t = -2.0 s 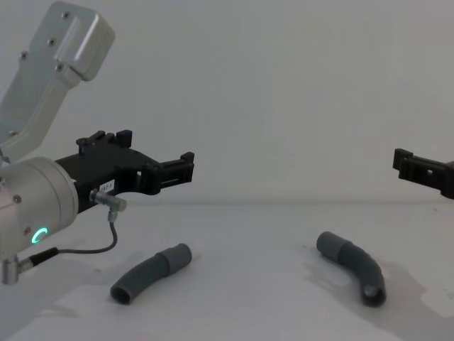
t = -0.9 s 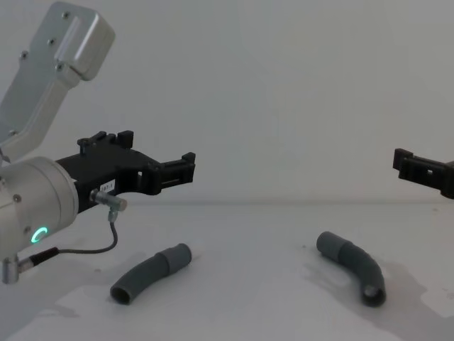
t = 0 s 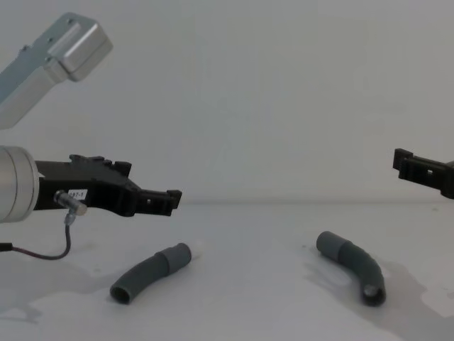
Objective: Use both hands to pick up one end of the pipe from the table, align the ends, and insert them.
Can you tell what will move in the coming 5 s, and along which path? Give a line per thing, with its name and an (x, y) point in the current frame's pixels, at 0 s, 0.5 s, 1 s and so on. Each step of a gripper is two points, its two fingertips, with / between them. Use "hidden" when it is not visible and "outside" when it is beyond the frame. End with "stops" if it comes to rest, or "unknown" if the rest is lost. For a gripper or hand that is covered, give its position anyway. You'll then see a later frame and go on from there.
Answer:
gray hose with white connector: (155, 269) (155, 269) (155, 269) (155, 269) (155, 269) (155, 269) (153, 268) (149, 264) stops
robot's left gripper: (130, 167)/(177, 196) (134, 187)/(178, 219) (130, 208)/(173, 240) (132, 219)/(175, 251) (135, 227)/(177, 257) (138, 235)/(181, 264) (142, 241)/(178, 264) (150, 248)/(167, 259) stops
robot's right gripper: (397, 157)/outside (397, 157)/outside (397, 157)/outside (397, 157)/outside (397, 157)/outside (397, 157)/outside (397, 157)/outside (397, 157)/outside (391, 155)/outside (373, 171)/(431, 162) (357, 203)/(411, 190)

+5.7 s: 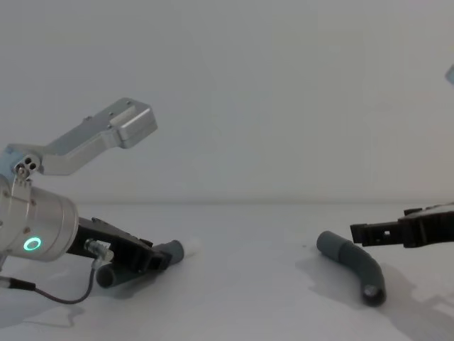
gray corrugated hose: (357, 264) (357, 264) (357, 264) (356, 264) (355, 264) (354, 264) (352, 264) (349, 265) (346, 268) (343, 270) (342, 271)
robot's right gripper: (355, 234)/(405, 216) (346, 243)/(395, 226) (334, 255)/(381, 238) (324, 264)/(371, 247) (317, 268)/(365, 252) (317, 269)/(365, 253) (317, 273)/(365, 256) (319, 274)/(362, 259) (330, 271)/(351, 263) (335, 269)/(348, 265) (335, 269)/(348, 265)

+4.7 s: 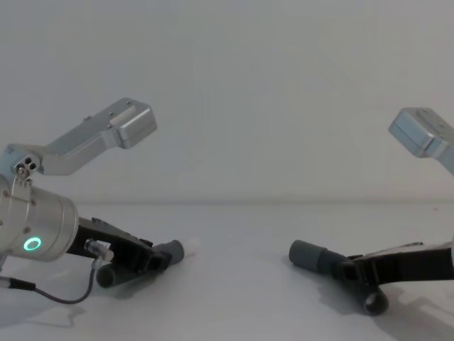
gray hose with white connector: (148, 262) (150, 262) (164, 240) (172, 217) (178, 202) (183, 194) (187, 189) (187, 185) (190, 185) (194, 187) (190, 188)
gray corrugated hose: (342, 271) (342, 271) (338, 241) (336, 208) (341, 199) (345, 189) (349, 192) (353, 215) (353, 214) (348, 216) (346, 218)
robot's left gripper: (151, 249)/(167, 259) (153, 248)/(168, 258) (167, 227)/(183, 237) (176, 201)/(191, 211) (185, 187)/(197, 198) (191, 179)/(201, 191) (197, 175)/(204, 189) (197, 171)/(203, 186) (201, 171)/(207, 187) (205, 172)/(210, 188) (201, 173)/(206, 189)
robot's right gripper: (335, 269)/(348, 265) (335, 269)/(348, 265) (332, 239)/(346, 236) (329, 202)/(342, 199) (336, 197)/(347, 192) (341, 186)/(349, 180) (344, 190)/(350, 183) (347, 213)/(350, 203) (346, 213)/(350, 203) (342, 215)/(345, 204) (340, 222)/(343, 211)

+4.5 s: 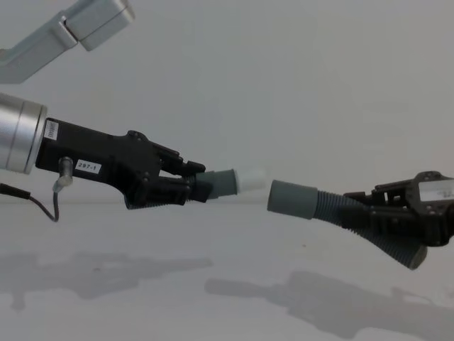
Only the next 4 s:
gray hose with white connector: (194, 187) (190, 188) (187, 190) (188, 192) (192, 195) (195, 196) stops
gray corrugated hose: (348, 216) (346, 218) (344, 221) (340, 216) (338, 212) (336, 209) (334, 206) stops
robot's left gripper: (205, 172)/(210, 188) (201, 173)/(206, 189) (198, 176)/(203, 192) (200, 178)/(205, 194) (203, 181)/(208, 197) (207, 182)/(212, 198) stops
robot's right gripper: (342, 215)/(345, 204) (340, 222)/(343, 211) (338, 221)/(342, 210) (333, 217)/(337, 206) (331, 213)/(336, 202) (329, 208)/(334, 197) (327, 206)/(332, 195) stops

